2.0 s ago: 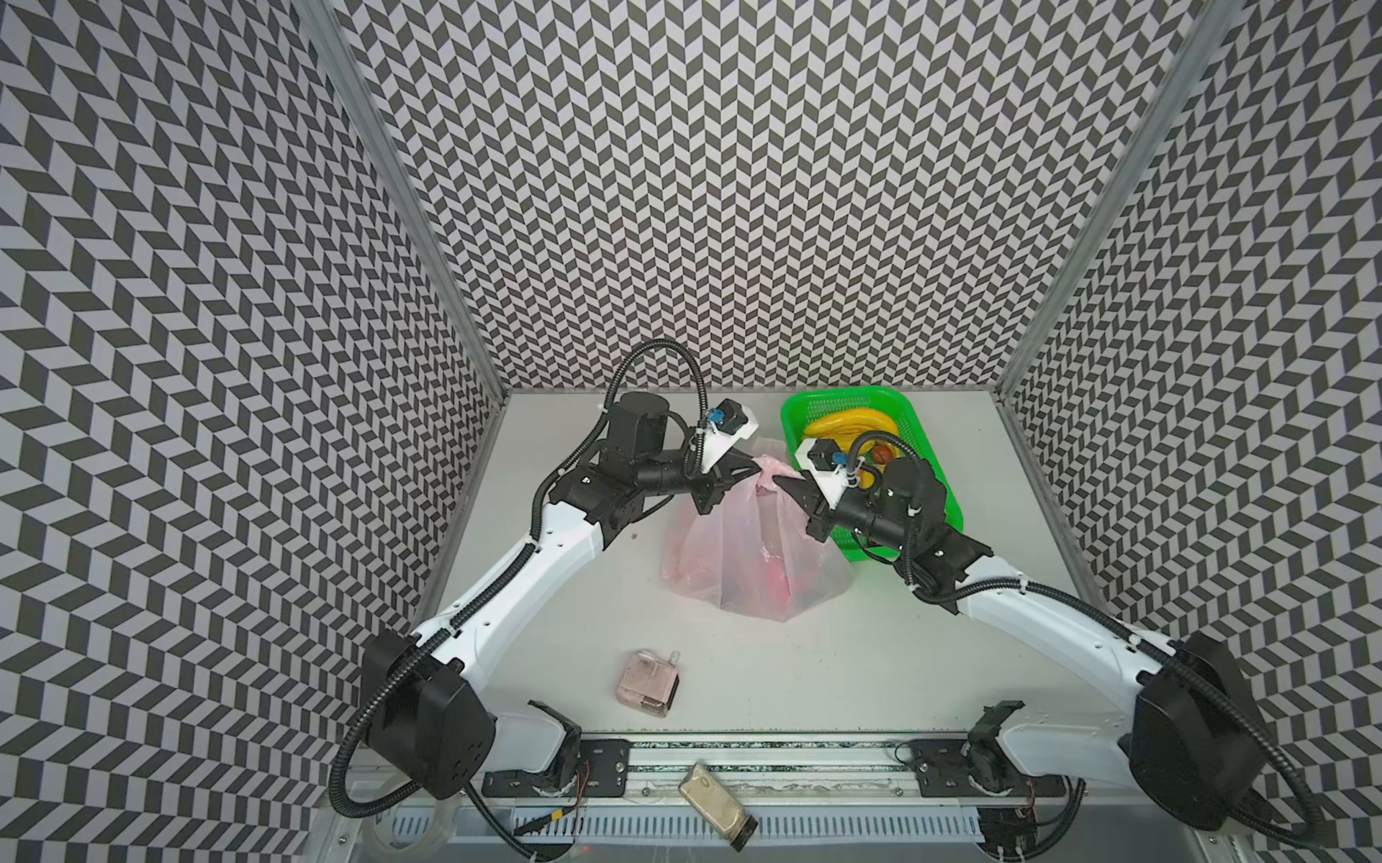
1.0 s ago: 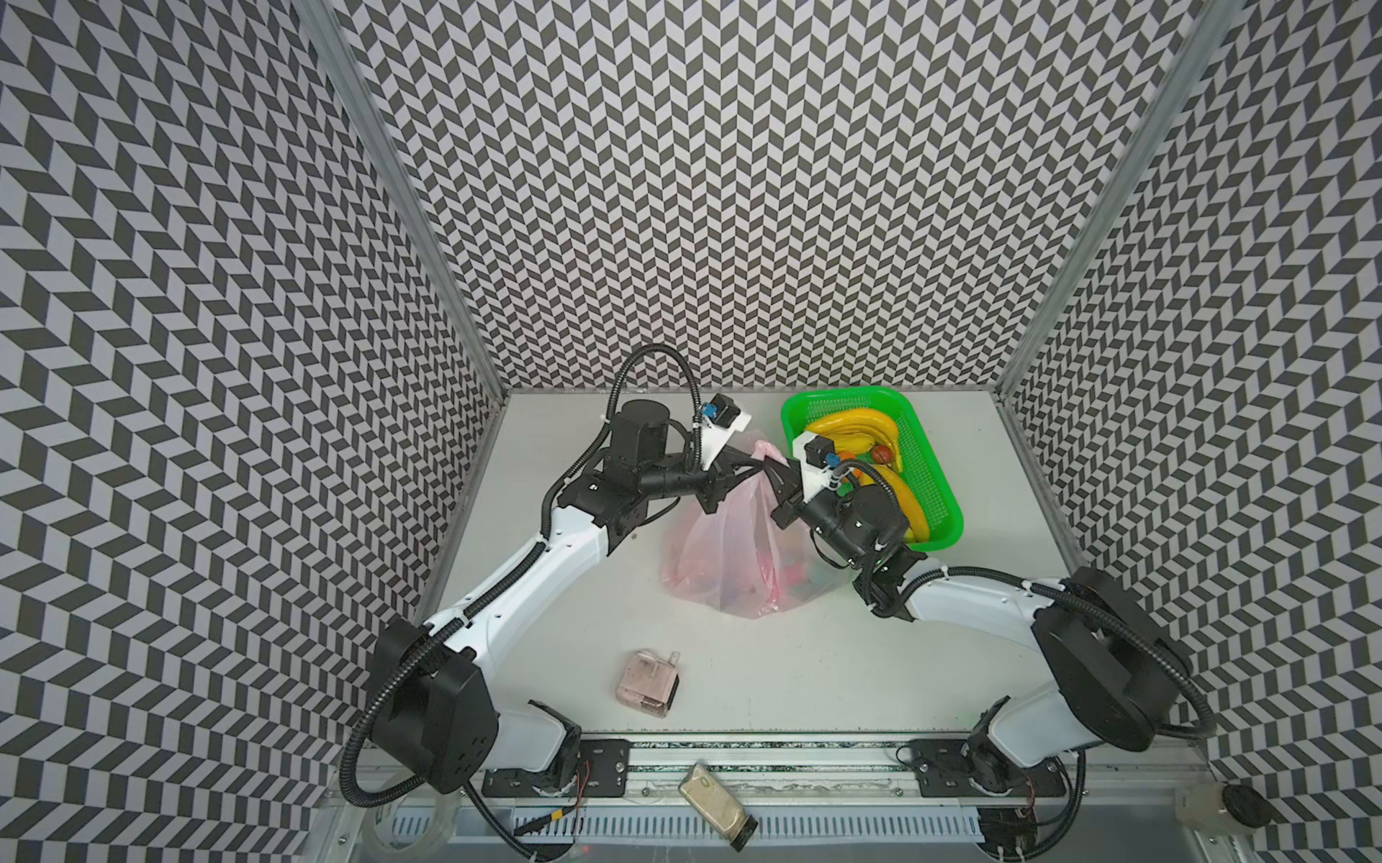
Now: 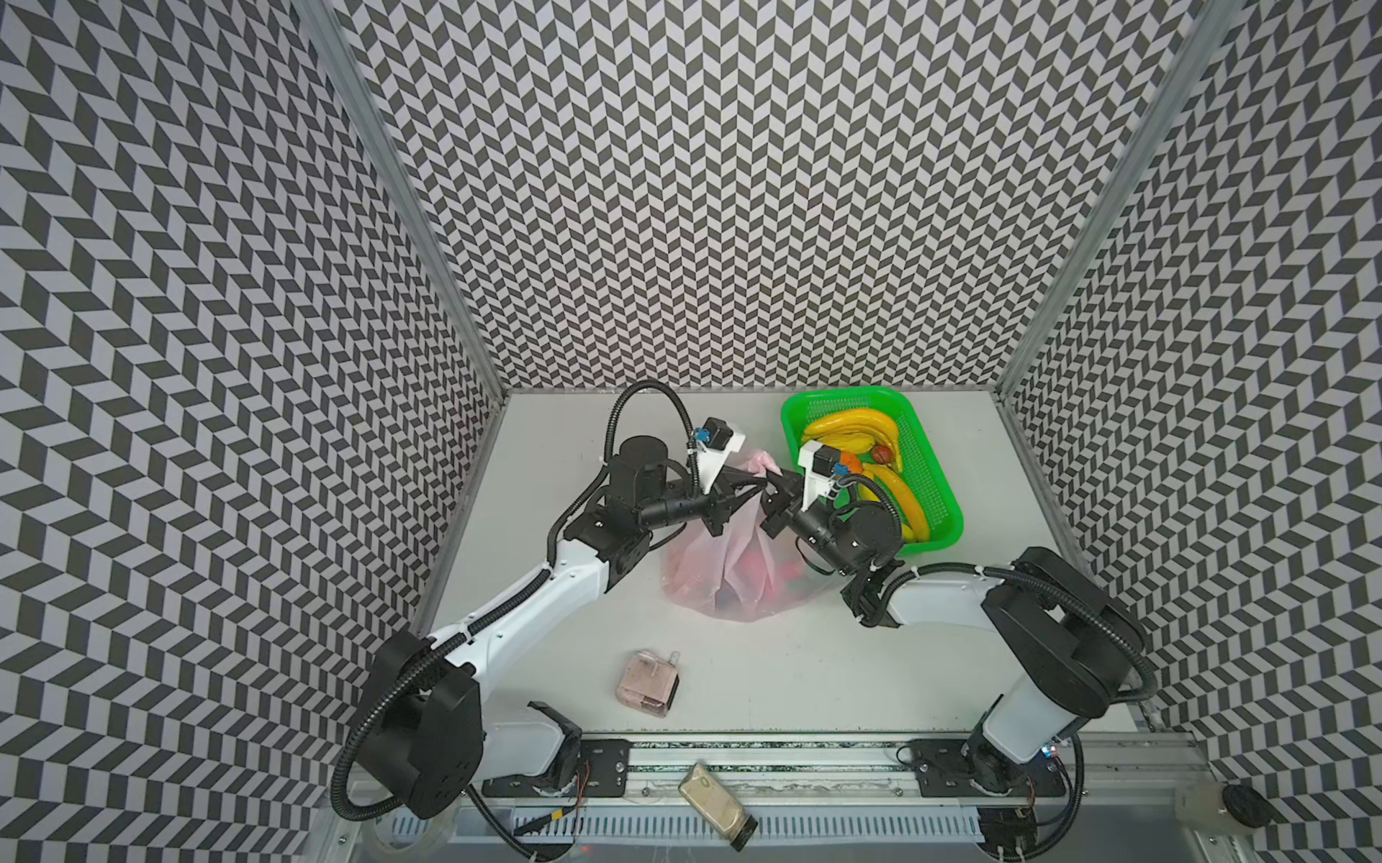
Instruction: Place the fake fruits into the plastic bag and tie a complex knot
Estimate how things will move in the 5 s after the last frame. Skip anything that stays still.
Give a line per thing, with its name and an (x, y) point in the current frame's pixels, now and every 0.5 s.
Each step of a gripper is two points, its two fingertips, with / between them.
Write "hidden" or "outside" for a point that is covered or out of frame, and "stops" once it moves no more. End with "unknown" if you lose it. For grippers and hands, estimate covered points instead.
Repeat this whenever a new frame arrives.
robot's left gripper: (767, 482)/(768, 483) (762, 477)/(770, 488) (729, 453)/(762, 489) (659, 443)/(695, 461) (708, 510)/(733, 524) (736, 515)/(761, 529) (738, 512)/(765, 526) (703, 501)/(741, 520) (684, 489)/(701, 492) (704, 511)/(713, 504) (722, 522)/(726, 518)
robot's right gripper: (745, 465)/(747, 464) (740, 469)/(741, 469) (740, 470)/(741, 469) (741, 473)/(742, 472) (741, 474)/(742, 473) (740, 481)/(741, 480) (746, 480)/(747, 480) (751, 484)/(752, 483) (750, 488)/(751, 486) (742, 499)/(743, 498) (736, 485)/(737, 483)

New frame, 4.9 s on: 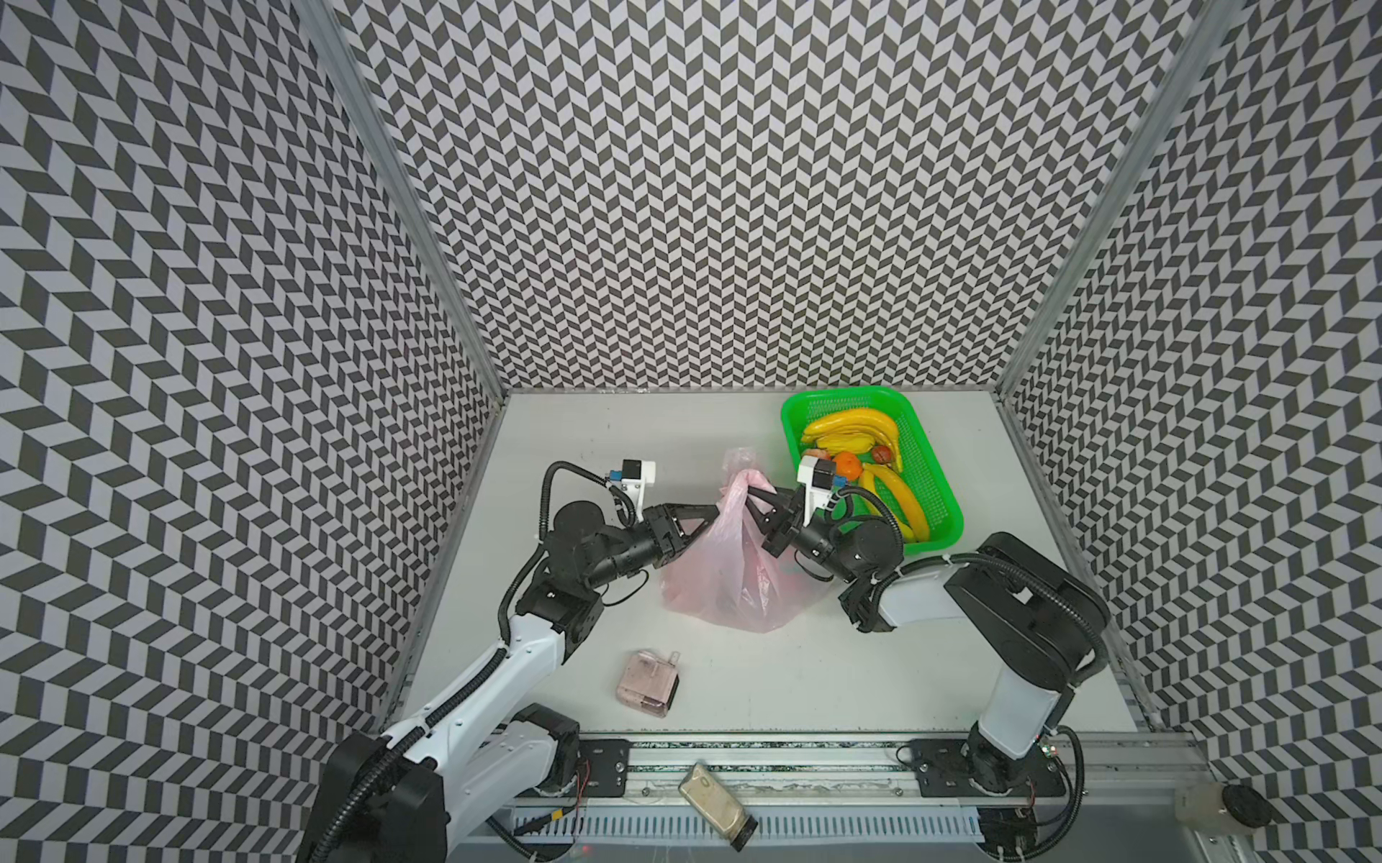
robot's left gripper: (715, 515)/(719, 511) (744, 533)/(748, 529) (745, 525)/(752, 521) (727, 526)/(747, 520) (683, 504)/(694, 498) (699, 508)/(704, 502) (713, 511)/(717, 506) stops

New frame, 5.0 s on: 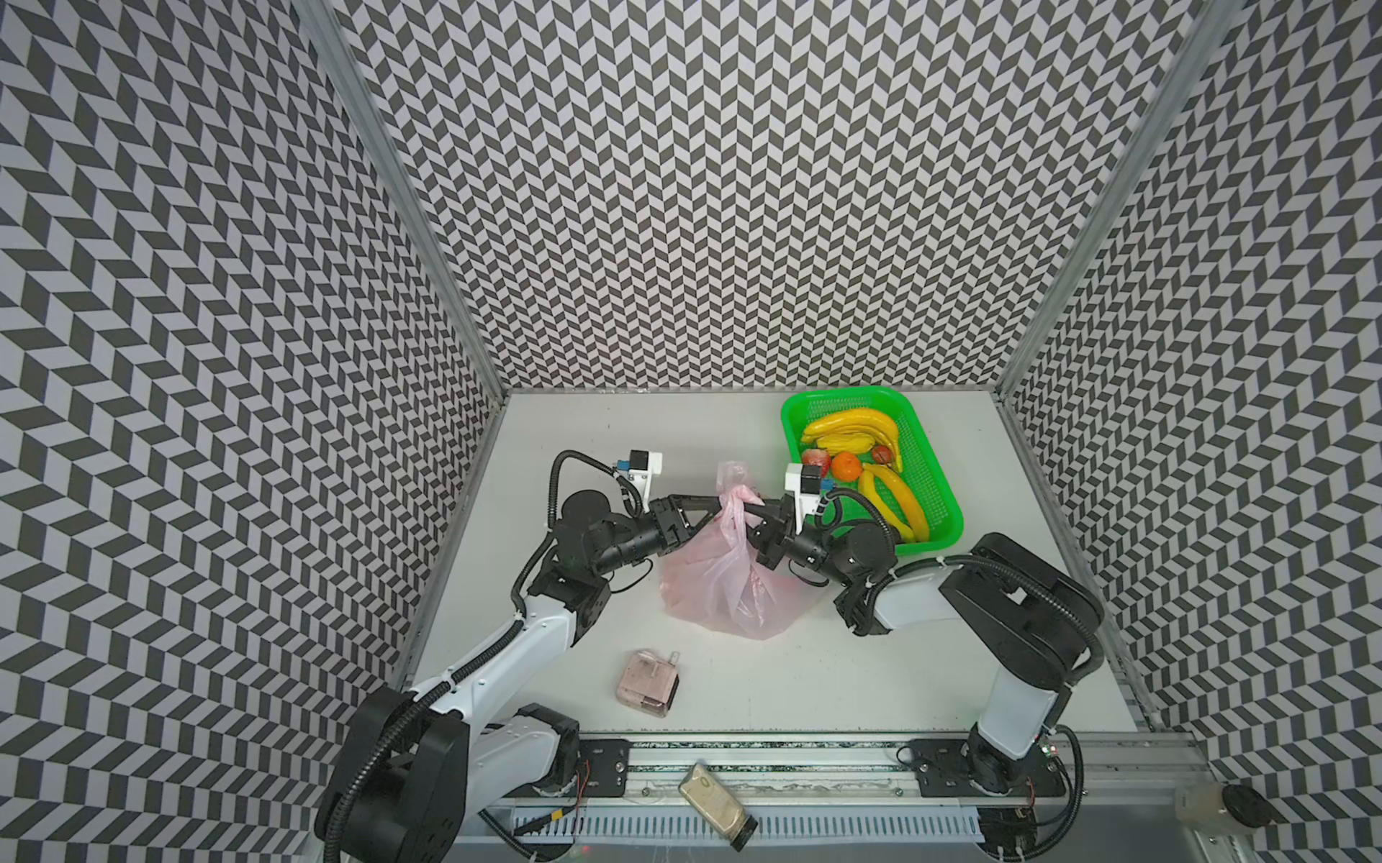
robot's right gripper: (725, 503)/(725, 502) (725, 503)/(725, 502) (728, 498)/(729, 496) (739, 505)/(746, 489) (788, 506)/(801, 474) (791, 508)/(807, 486) (765, 519)/(779, 500) (767, 513)/(773, 505) (769, 510)/(770, 509) (793, 508)/(794, 507) (826, 508)/(827, 508)

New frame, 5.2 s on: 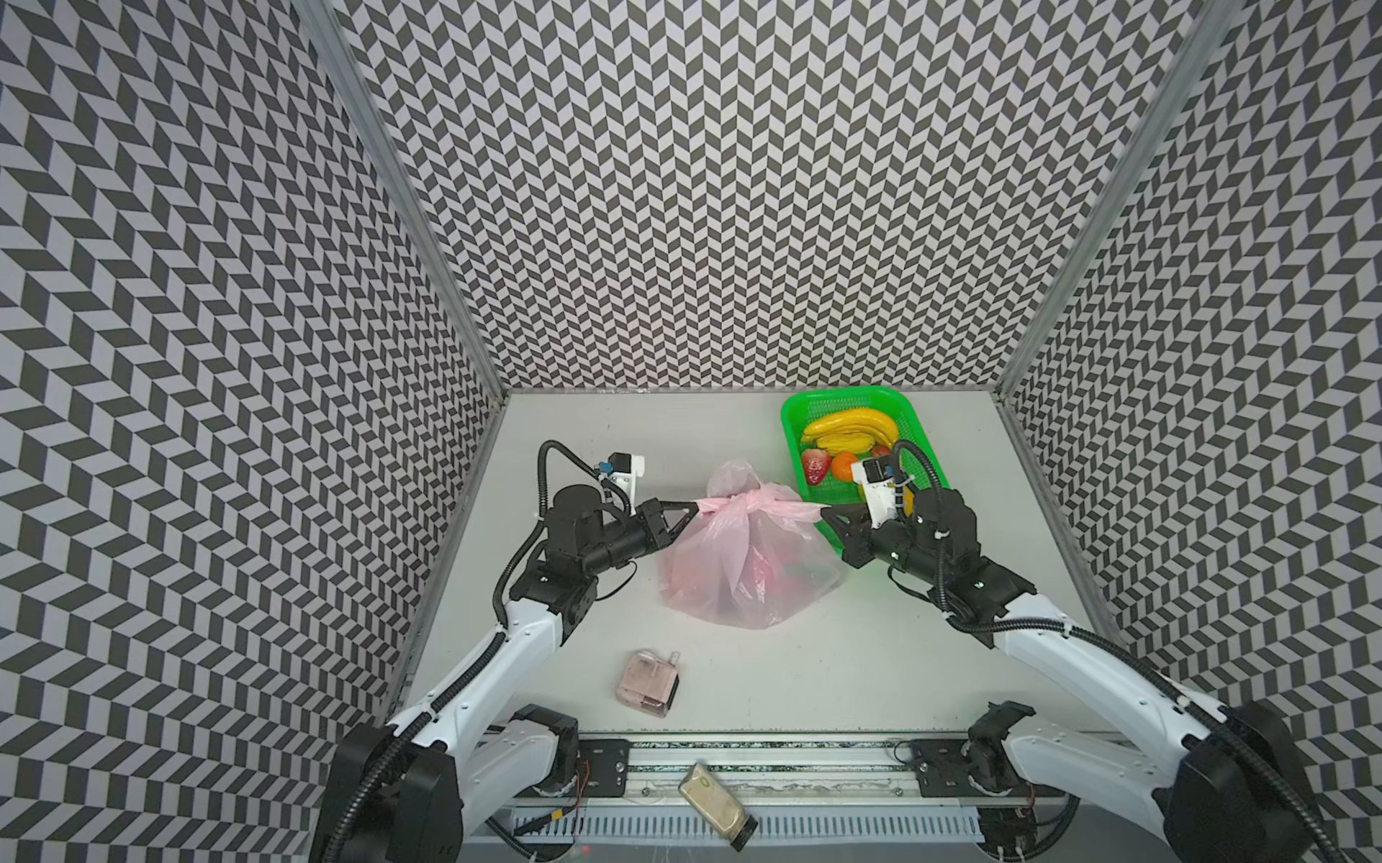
robot's left gripper: (695, 506)/(695, 506) (701, 508)/(702, 507) (701, 506)/(702, 506) (701, 506)/(701, 506) (671, 500)/(672, 500) (646, 519)/(647, 519) (625, 514)/(626, 514) (602, 491)/(623, 482) (557, 473)/(601, 461) (548, 485)/(595, 470) (550, 495)/(597, 478)
robot's right gripper: (822, 510)/(823, 510) (799, 526)/(824, 501) (785, 534)/(800, 517) (786, 517)/(787, 516) (816, 505)/(818, 505) (840, 514)/(841, 513) (861, 516)/(862, 516) (848, 505)/(893, 492) (933, 488)/(992, 494) (915, 527)/(966, 539) (895, 528)/(942, 540)

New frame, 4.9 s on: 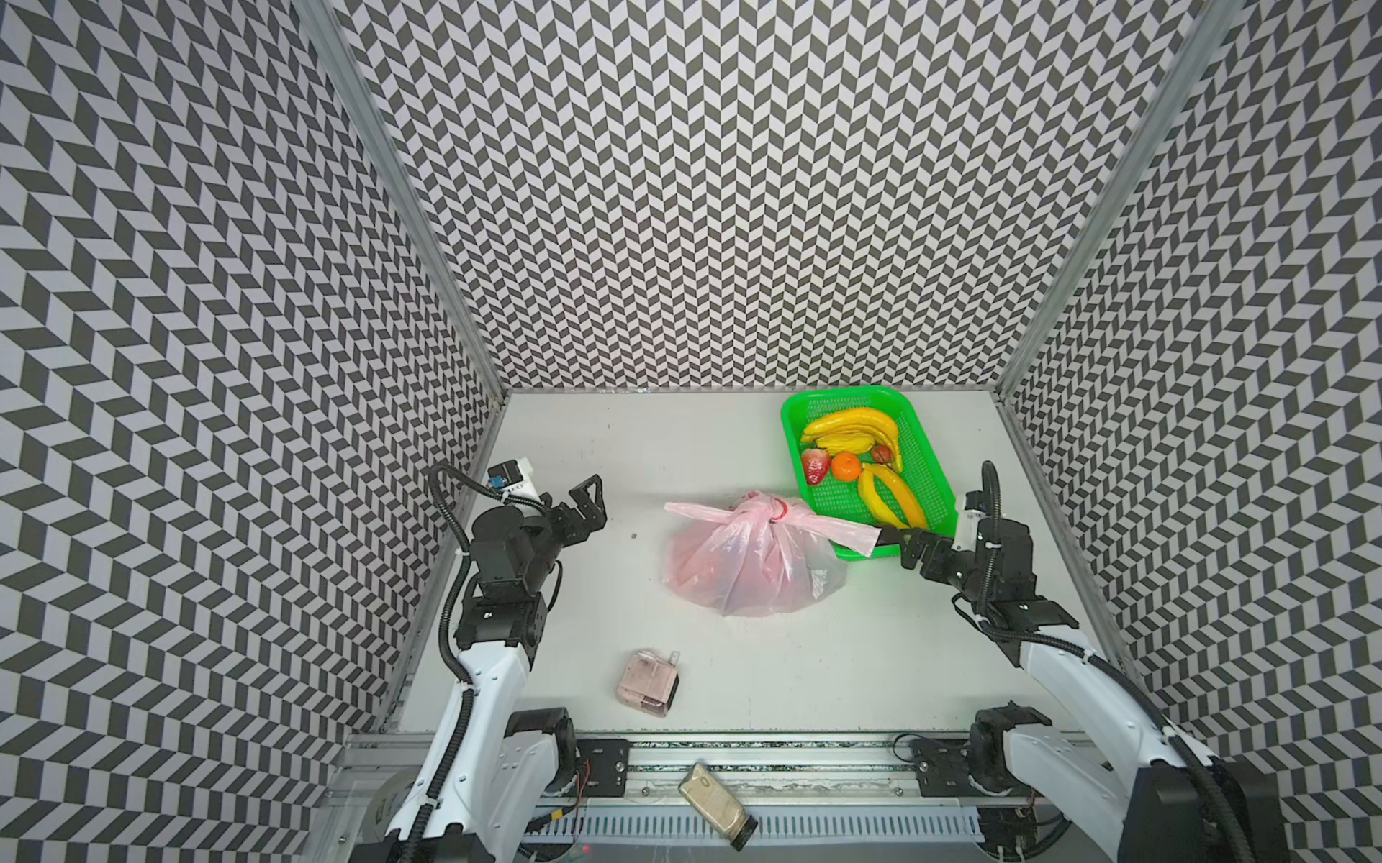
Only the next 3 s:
green basket of fake fruit: (870, 470) (853, 452) (840, 439) stops
robot's left gripper: (550, 495)/(596, 478) (551, 495)/(597, 479) (542, 496)/(589, 478) (526, 506)/(576, 484) (517, 501)/(568, 478) (541, 508)/(596, 500) (541, 487)/(596, 482)
robot's right gripper: (900, 533)/(949, 545) (879, 510)/(923, 514) (912, 484)/(961, 489) (927, 512)/(979, 521) (913, 531)/(964, 532) (911, 495)/(963, 493) (910, 496)/(962, 494)

